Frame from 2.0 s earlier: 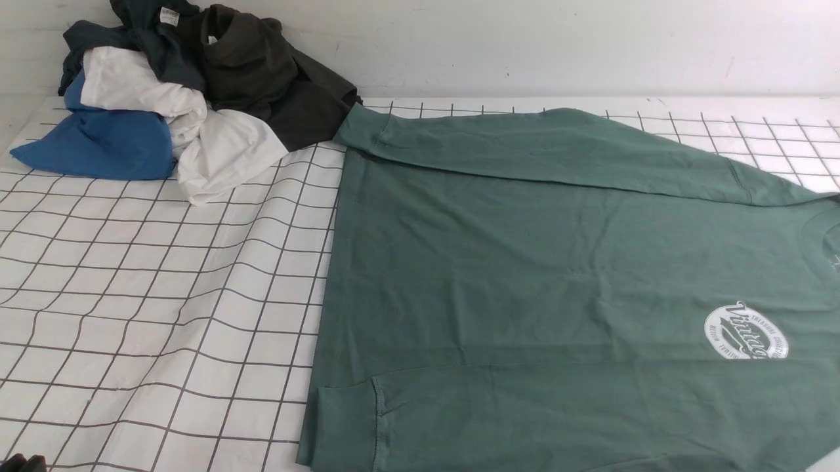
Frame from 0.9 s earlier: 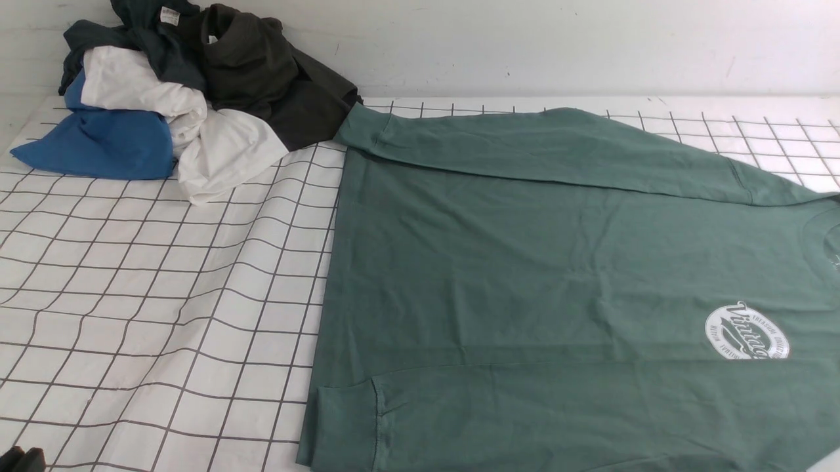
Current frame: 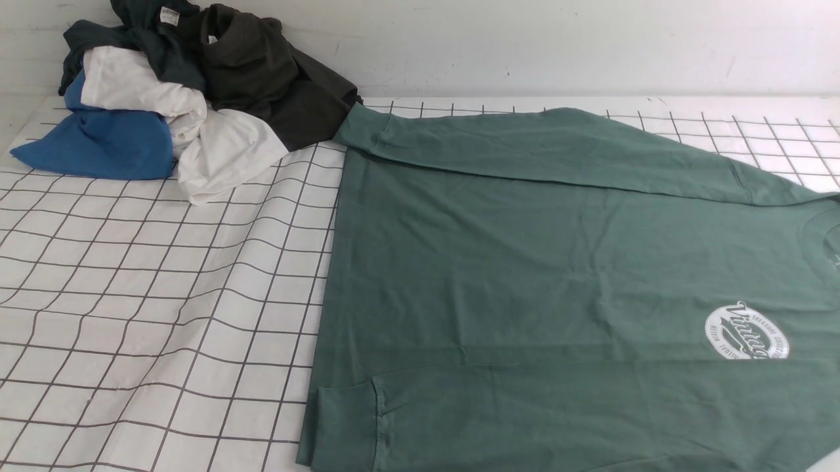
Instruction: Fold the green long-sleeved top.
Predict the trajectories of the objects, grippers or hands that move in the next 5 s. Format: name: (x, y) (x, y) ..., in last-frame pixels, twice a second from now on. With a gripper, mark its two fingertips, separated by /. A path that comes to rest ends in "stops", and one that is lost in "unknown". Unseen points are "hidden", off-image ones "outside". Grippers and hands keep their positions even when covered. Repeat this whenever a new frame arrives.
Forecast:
robot's left gripper: outside (109, 256)/(110, 256) (289, 423)/(313, 430) (332, 401)/(348, 405) (316, 412)/(320, 413) (318, 399)/(333, 406) (350, 265)/(351, 265) (366, 201)/(367, 202) (332, 126)/(368, 127) (343, 138)/(364, 135) (364, 87)/(364, 87)
robot's right gripper: outside outside (738, 353)/(739, 353) (700, 344)/(701, 344) (699, 339)/(700, 339) (694, 335)/(695, 335) (694, 333)/(694, 333) (691, 330)/(691, 330) (645, 347)/(646, 347) (631, 341)/(631, 341) (640, 358)/(640, 358)

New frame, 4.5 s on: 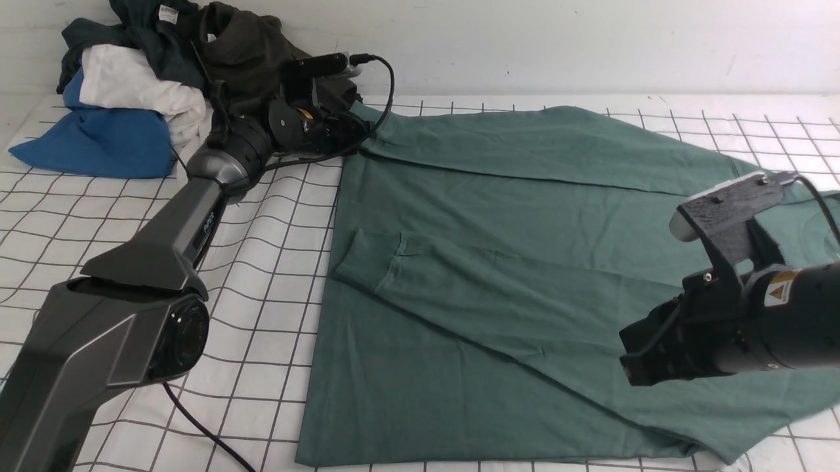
robot's left gripper: (343, 138)/(364, 135) (364, 87)/(364, 87) (343, 131)/(363, 131) (353, 135)/(359, 135) (361, 102)/(363, 102) (414, 86)/(416, 87) (400, 187)/(403, 188) (360, 242)/(363, 244) (333, 247)/(352, 260) (341, 246)/(374, 268) (321, 434)/outside
robot's right gripper: (631, 341)/(631, 341) (640, 358)/(640, 358) (661, 357)/(662, 357) (659, 351)/(660, 350) (662, 359)/(662, 359) (725, 352)/(725, 352) outside (779, 342)/(779, 342) (768, 341)/(768, 340) (767, 340)/(767, 340) (750, 345)/(751, 345)

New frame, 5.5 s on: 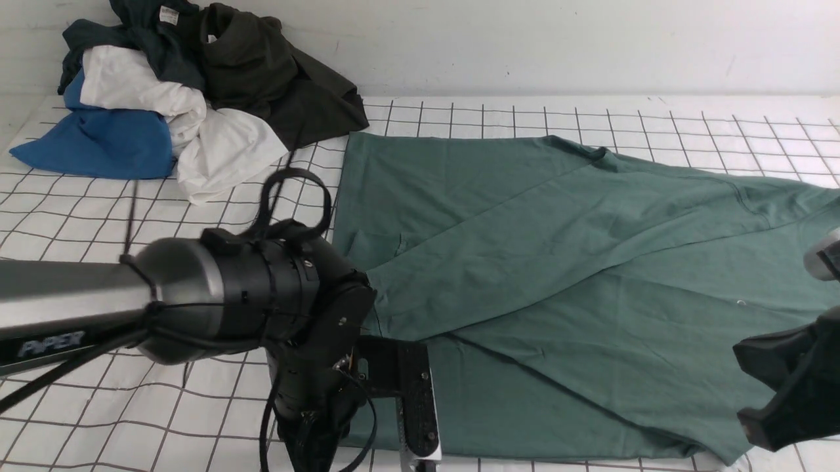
green long-sleeved top: (571, 303) (577, 296) (577, 297) (577, 298) (579, 299) (574, 269) (549, 210) (577, 214) stops
robot's left gripper: (318, 441)/(318, 442) (267, 362)/(267, 362) (271, 365)/(271, 366) (273, 366)/(273, 367) (299, 373)/(299, 373) (302, 305)/(303, 305) (331, 79)/(331, 79) (334, 113)/(359, 117) (354, 150)/(366, 153) (391, 206)/(391, 206) (384, 206)/(384, 206)
robot's right gripper: (748, 354)/(748, 354) (802, 444)/(803, 443) (813, 432)/(832, 407) (816, 449)/(831, 425) (803, 407)/(809, 381) (835, 343)/(836, 341) (791, 187)/(793, 185) (745, 160)/(763, 150) (630, 210)/(630, 210) (635, 127)/(635, 127) (564, 169)/(564, 169)

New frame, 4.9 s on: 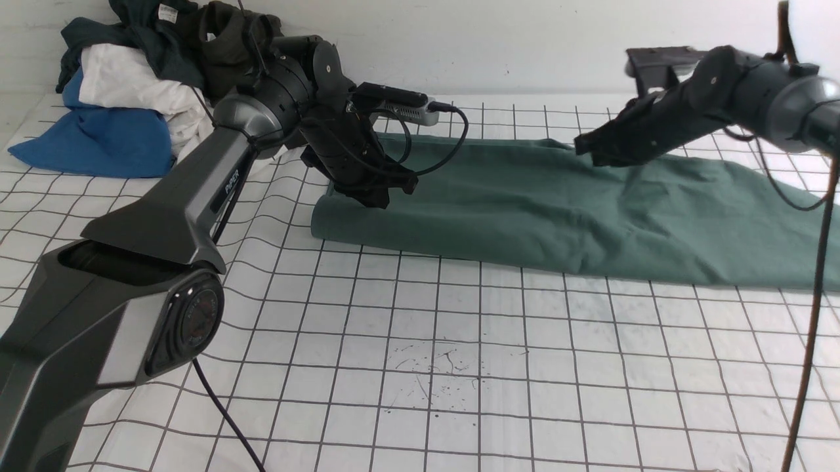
green long-sleeved top: (577, 212) (576, 212) (575, 212) (575, 212) (575, 212) (581, 214) (589, 215) (523, 210) stops
robot's left gripper: (384, 206)/(384, 206) (385, 206)/(385, 206) (383, 197)/(383, 197) (322, 25)/(322, 25) (191, 228)/(191, 228) outside (60, 325)/(60, 325) (95, 327)/(95, 327) (99, 336)/(99, 336) (101, 342)/(101, 342) (94, 339)/(95, 339)
robot's right gripper: (590, 161)/(590, 161) (635, 125)/(635, 125) (785, 110)/(785, 110) outside outside outside (748, 80)/(751, 80) (416, 182)/(420, 182) (403, 164)/(427, 157) (385, 222)/(386, 222) (487, 188)/(487, 188)

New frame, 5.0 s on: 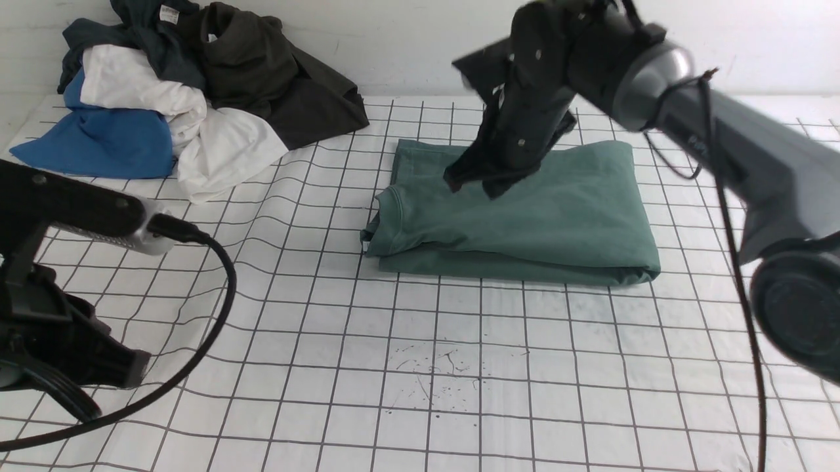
robot's left gripper: (94, 339)/(95, 339) outside outside outside outside outside outside outside outside (47, 444)/(47, 444) outside
robot's right gripper: (487, 188)/(487, 188) (508, 148)/(509, 148) (833, 86)/(834, 86) outside outside outside outside outside stops

